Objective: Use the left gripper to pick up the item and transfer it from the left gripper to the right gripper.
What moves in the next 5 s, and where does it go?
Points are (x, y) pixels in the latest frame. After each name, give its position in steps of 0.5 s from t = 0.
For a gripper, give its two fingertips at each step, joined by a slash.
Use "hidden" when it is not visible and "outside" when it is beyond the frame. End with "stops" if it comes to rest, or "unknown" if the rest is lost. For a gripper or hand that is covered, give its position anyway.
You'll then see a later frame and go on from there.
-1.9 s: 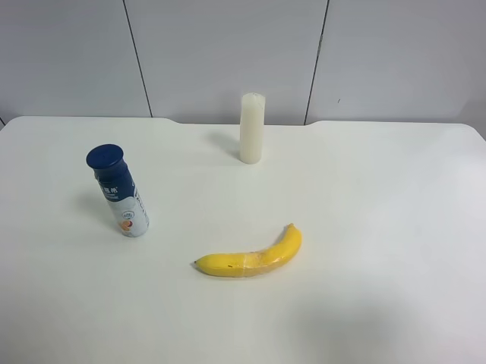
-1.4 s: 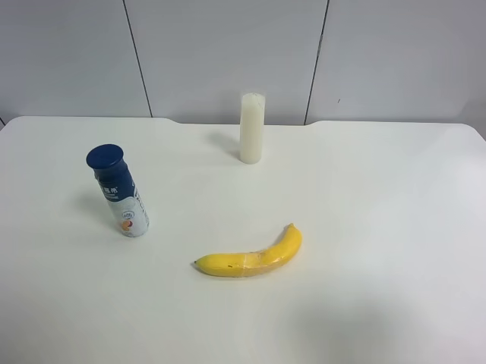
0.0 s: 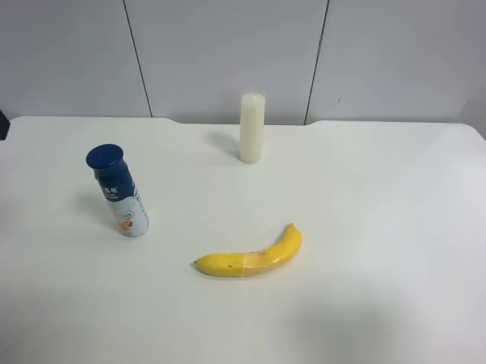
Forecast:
blue and white drink bottle: (119, 192) (119, 192) (119, 192) (119, 192) (119, 192) (119, 192) (119, 192) (119, 188) (120, 176) (166, 170) (227, 161)
left gripper: (0, 125)/(3, 140) (20, 136)/(49, 150) (40, 147)/(95, 161) (59, 158)/(134, 173) (74, 167)/(142, 184) (84, 172)/(146, 190) (89, 174)/(140, 189) (98, 174)/(132, 183) (96, 160)/(133, 167) (138, 158)/(176, 153) (193, 153)/(233, 141)

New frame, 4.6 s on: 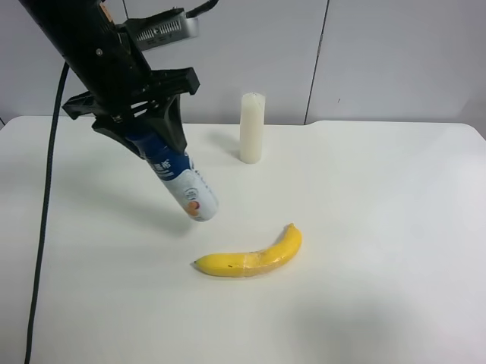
blue and white drink bottle: (173, 169) (233, 160) (278, 153) (278, 156) (277, 158) (277, 159) (277, 159) (280, 158) stops
left gripper: (144, 158)/(182, 152) (198, 152)/(238, 140) (237, 145)/(281, 129) (235, 146)/(281, 131) (234, 147)/(280, 132) (233, 148)/(280, 133) (233, 148)/(280, 133) (236, 147)/(283, 132) (238, 146)/(285, 131) stops
right gripper: outside outside outside outside outside outside (420, 202)/(475, 148) (368, 212)/(408, 146) (321, 218)/(347, 144) (297, 217)/(316, 142) (293, 211)/(310, 141)

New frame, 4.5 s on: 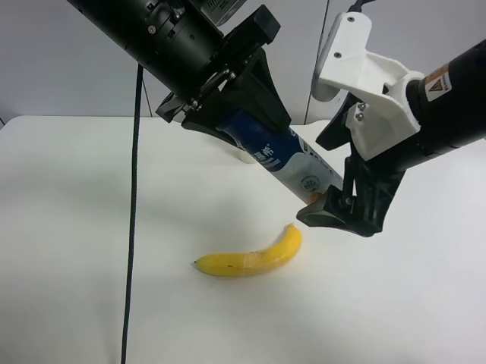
blue and white drink bottle: (283, 157) (283, 157) (283, 157) (287, 157) (292, 156) (295, 156) (296, 158) stops
left gripper: (238, 146)/(286, 130) (239, 146)/(287, 130) (239, 146)/(287, 130) (242, 145)/(290, 127) (245, 143)/(293, 124) (244, 143)/(299, 118) (233, 145)/(303, 111) (202, 131)/(264, 96) (139, 100)/(186, 56) (9, 37)/(66, 18) outside
right gripper: (298, 218)/(317, 142) (293, 212)/(310, 141) (289, 206)/(303, 140) (289, 201)/(306, 141) (291, 196)/(309, 141) (292, 194)/(311, 142) (293, 197)/(311, 144) stops

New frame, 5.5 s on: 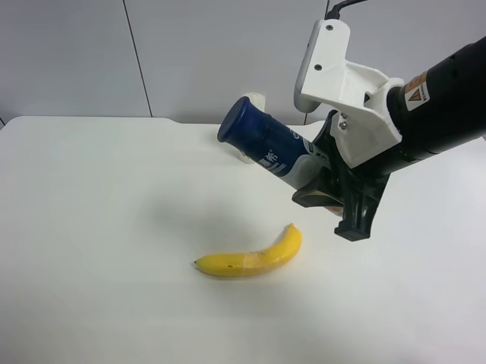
blue and white drink bottle: (294, 160) (295, 159) (302, 157) (345, 163) (389, 167) (413, 160) (381, 181) (372, 197) (364, 214) stops
right gripper: (293, 199)/(310, 145) (292, 197)/(311, 145) (294, 195)/(320, 148) (332, 198)/(360, 157) (369, 195)/(397, 158) (389, 183)/(415, 151) (361, 199)/(383, 174) (353, 213)/(373, 190) (349, 220)/(352, 190) (374, 202)/(374, 169) (455, 181)/(449, 165)

